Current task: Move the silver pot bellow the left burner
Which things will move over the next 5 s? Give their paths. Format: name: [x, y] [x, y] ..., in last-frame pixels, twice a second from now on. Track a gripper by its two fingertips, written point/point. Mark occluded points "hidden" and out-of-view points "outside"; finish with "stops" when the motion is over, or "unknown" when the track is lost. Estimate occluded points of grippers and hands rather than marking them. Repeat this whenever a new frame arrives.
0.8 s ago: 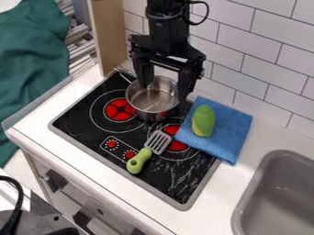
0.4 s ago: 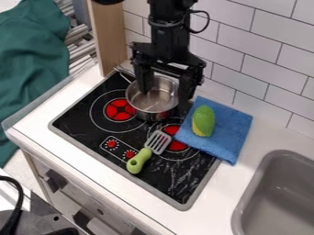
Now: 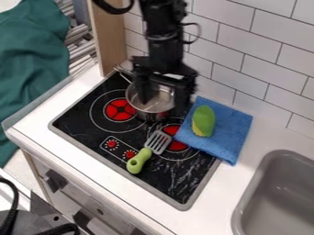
silver pot: [152, 98] [152, 98] [151, 98] [151, 99] [151, 100] [143, 105] [125, 99] [101, 95] [80, 111] [83, 123] [85, 134]
black robot gripper: [145, 104]/[180, 116] [146, 107]/[176, 119] [148, 110]/[173, 122] [152, 112]/[170, 123] [155, 113]/[167, 125] [158, 112]/[166, 120] [143, 103]/[150, 109] [122, 97]/[128, 104] [103, 115]/[111, 122] [106, 130]/[115, 138] [108, 145]/[120, 154]

